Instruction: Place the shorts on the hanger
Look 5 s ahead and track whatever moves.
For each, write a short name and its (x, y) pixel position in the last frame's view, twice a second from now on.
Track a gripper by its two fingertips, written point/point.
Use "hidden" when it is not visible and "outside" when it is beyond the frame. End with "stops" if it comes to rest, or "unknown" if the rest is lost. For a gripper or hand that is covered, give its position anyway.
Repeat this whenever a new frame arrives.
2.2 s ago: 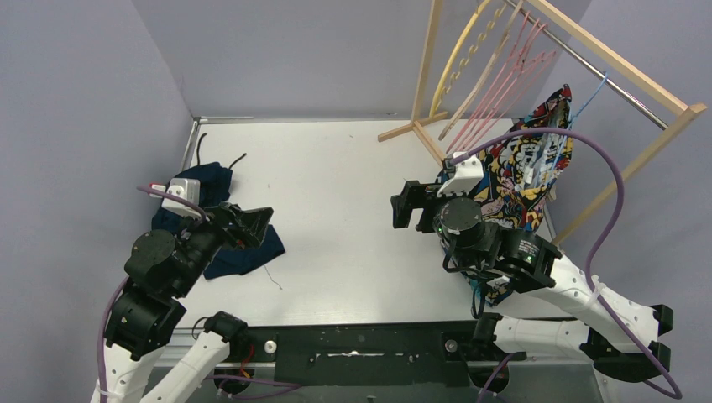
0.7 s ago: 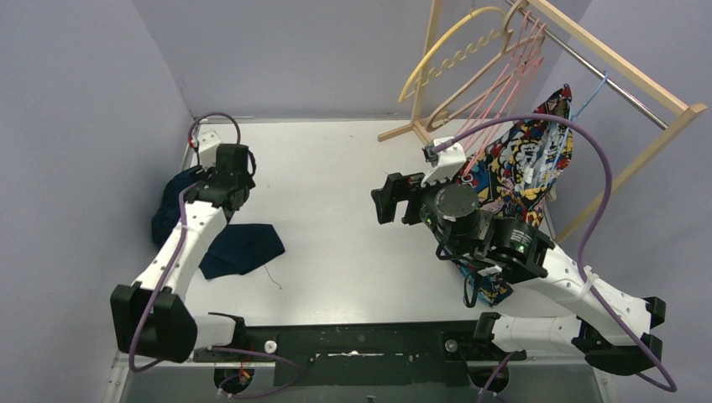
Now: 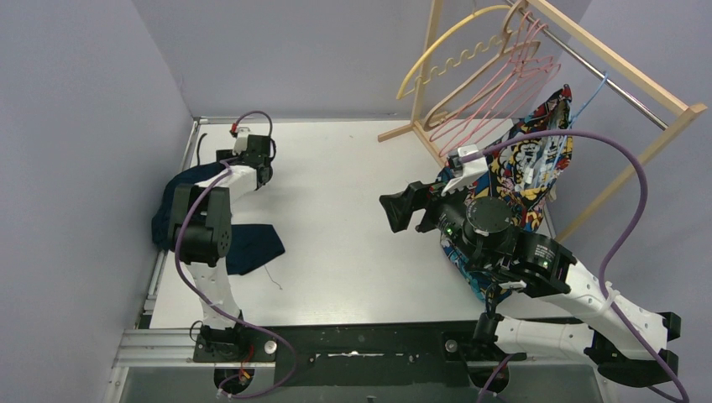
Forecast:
navy shorts: (211, 223) (211, 222) (223, 220) (261, 215) (298, 210) (315, 207) (313, 207) (313, 207) (313, 207) (321, 212) (332, 220)
robot's left gripper: (215, 178)/(232, 177) (219, 176)/(224, 176) (244, 147)/(244, 147) (254, 96)/(254, 96) (277, 200)/(277, 200) (269, 199)/(269, 199) (266, 198)/(266, 198) (268, 198)/(268, 198) (256, 189)/(256, 189) (286, 225)/(286, 225) (295, 230)/(303, 227)
robot's right gripper: (382, 196)/(417, 186) (380, 199)/(414, 189) (375, 203)/(410, 193) (352, 204)/(386, 195) (333, 223)/(362, 227) (317, 236)/(331, 240) (306, 235)/(318, 238) (305, 241)/(314, 242) (344, 217)/(344, 217) (381, 220)/(382, 220) (381, 222)/(382, 222)

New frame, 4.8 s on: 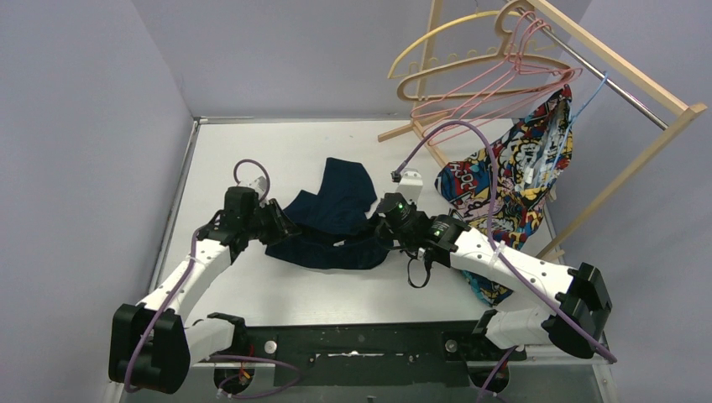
robot's left gripper: (295, 232)/(299, 230) (297, 229)/(305, 226) (297, 215)/(297, 215) (298, 205)/(298, 205) (294, 227)/(294, 227) stops
robot's right gripper: (383, 220)/(384, 220) (379, 222)/(380, 222) (384, 223)/(385, 223) (394, 222)/(400, 223) (389, 197)/(404, 199) (448, 126)/(465, 134) (453, 118)/(469, 126) (458, 121)/(470, 127) (479, 124)/(487, 128) (501, 120)/(502, 120) (511, 115)/(512, 116)

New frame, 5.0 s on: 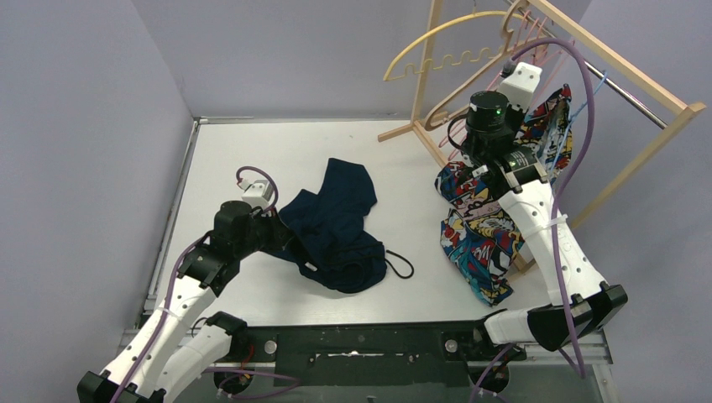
pink wire hanger: (502, 92) (501, 93) (502, 95) (502, 95) (495, 106) (473, 148) (415, 208) (375, 231) (364, 239) (358, 239) (349, 233)
robot's left gripper: (292, 231)/(292, 231) (292, 231)/(292, 231) (292, 231)/(292, 231) (292, 231)/(292, 231) (291, 232)/(291, 232) (290, 221)/(290, 221) (290, 214)/(290, 214) (290, 212)/(290, 212) (291, 214)/(291, 214) (294, 210)/(294, 210) (304, 208)/(304, 208)
robot's right gripper: (511, 115)/(512, 115) (508, 117)/(509, 117) (516, 115)/(517, 115) (504, 116)/(505, 116) (488, 161)/(488, 162) (467, 197)/(468, 197) (426, 221)/(427, 221) (396, 246)/(396, 246) (381, 258)/(381, 258) (377, 256)/(378, 256) (363, 245)/(363, 245)

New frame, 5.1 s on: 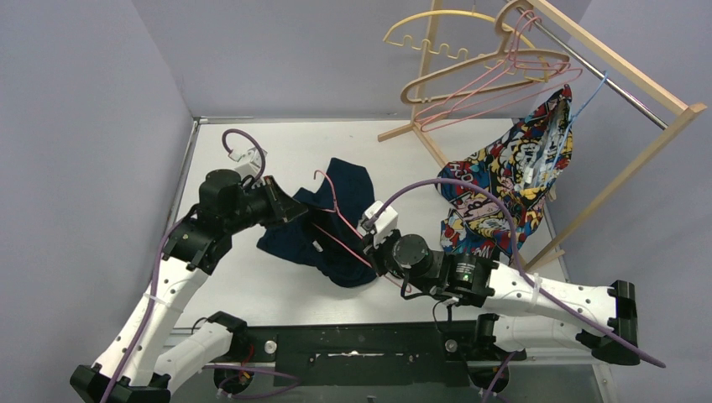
navy shorts: (325, 226) (314, 228) (312, 229) (314, 230) (308, 237) (305, 239) (303, 242) (298, 250) (297, 252) (291, 252) (284, 253)
pink wire hanger: (348, 233) (333, 226) (333, 222) (333, 227) (332, 240) (329, 243) (323, 246) (321, 245) (323, 224) (310, 205) (300, 189)
robot's left gripper: (305, 207)/(305, 207) (307, 209)/(311, 211) (292, 213)/(300, 223) (285, 199)/(291, 215) (297, 206)/(299, 222) (308, 217)/(308, 226) (308, 222)/(308, 232) (306, 231)/(306, 233) (285, 217)/(286, 218) (266, 202)/(267, 202) (263, 204)/(264, 205)
robot's right gripper: (360, 243)/(360, 243) (350, 244)/(351, 244) (356, 239)/(356, 239) (361, 252)/(361, 252) (363, 262)/(363, 261) (357, 265)/(357, 265) (348, 264)/(348, 263) (352, 260)/(357, 252) (362, 233)/(380, 220) (350, 227)/(370, 224) (339, 228)/(353, 228)

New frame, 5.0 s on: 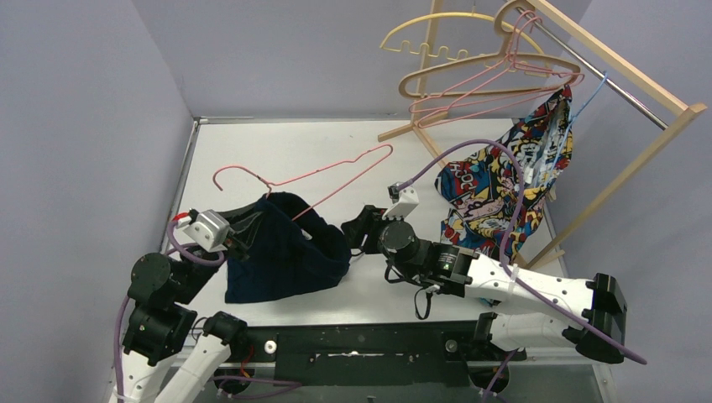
navy shorts: (284, 253) (283, 254) (286, 255) (321, 254) (337, 251) (346, 249) (342, 248) (341, 247) (341, 249) (338, 256) (337, 256)
pink wire hanger: (300, 189) (298, 185) (299, 187) (310, 217) (322, 223) (328, 217) (327, 216) (328, 219) (331, 228) stops
robot's left gripper: (264, 203)/(265, 204) (263, 202)/(264, 203) (262, 201)/(263, 202) (262, 214)/(263, 215) (283, 225)/(284, 226) (285, 215)/(286, 216) (289, 210)/(290, 211) (293, 212)/(293, 214) (298, 219)/(298, 221) (302, 226)/(302, 227) (303, 223)/(303, 224)
robot's right gripper: (345, 225)/(361, 225) (335, 241)/(348, 242) (341, 244)/(341, 244) (377, 220)/(378, 220) (412, 203)/(413, 203) (418, 202)/(419, 202) (405, 189)/(406, 189) (369, 201)/(370, 201) (351, 213)/(363, 208) (323, 212)/(335, 201) (314, 200)/(314, 200)

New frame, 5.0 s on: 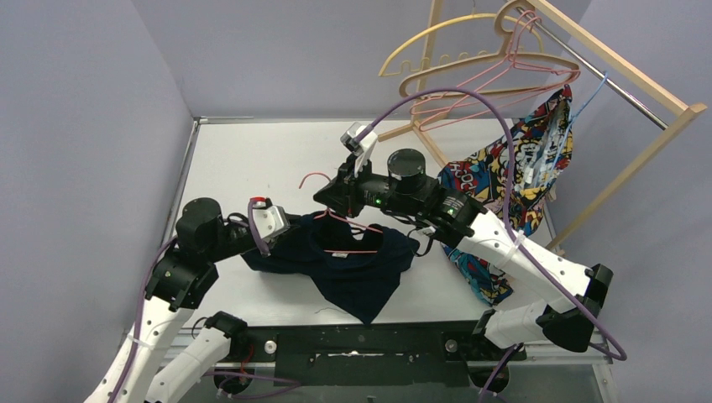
navy shorts: (337, 256) (337, 257) (352, 259) (349, 249) (340, 247) (341, 249) (344, 258) (349, 260) (363, 258) (399, 254) (435, 243)
pink wire hanger: (335, 230) (346, 226) (365, 216) (358, 202) (347, 198) (346, 201) (344, 218) (348, 221) (370, 210) (422, 197) (467, 180)
robot's left gripper: (302, 218)/(303, 220) (302, 210)/(304, 215) (287, 189)/(297, 203) (311, 170)/(319, 189) (323, 170)/(328, 186) (328, 193)/(328, 193) (329, 207)/(329, 207) (331, 209)/(331, 209) (308, 164)/(324, 191) (288, 177)/(312, 194) (280, 188)/(306, 203)
robot's right gripper: (317, 194)/(317, 193) (339, 187)/(340, 186) (354, 181)/(355, 180) (346, 160)/(346, 160) (333, 164)/(333, 164) (336, 184)/(343, 174) (360, 219)/(369, 202) (364, 231)/(365, 230) (389, 224)/(389, 223) (433, 216)/(433, 216) (460, 198)/(460, 199)

